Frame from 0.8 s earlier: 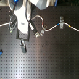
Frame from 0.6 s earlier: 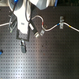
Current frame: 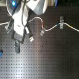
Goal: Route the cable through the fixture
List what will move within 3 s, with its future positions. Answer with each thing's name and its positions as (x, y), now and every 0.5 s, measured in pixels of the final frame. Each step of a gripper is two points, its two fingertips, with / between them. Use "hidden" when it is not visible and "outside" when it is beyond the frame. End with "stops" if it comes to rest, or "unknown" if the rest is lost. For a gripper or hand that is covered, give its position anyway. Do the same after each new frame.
white cable with colored bands: (41, 19) (41, 19) (40, 20) (39, 20) (39, 20) (39, 21) (39, 22)
robot's right gripper: (27, 22)/(27, 21) (26, 23)/(26, 22) (23, 22)/(24, 21) (22, 22)/(23, 21) (23, 24)/(23, 23) (21, 22)/(22, 21) (21, 21)/(21, 20)

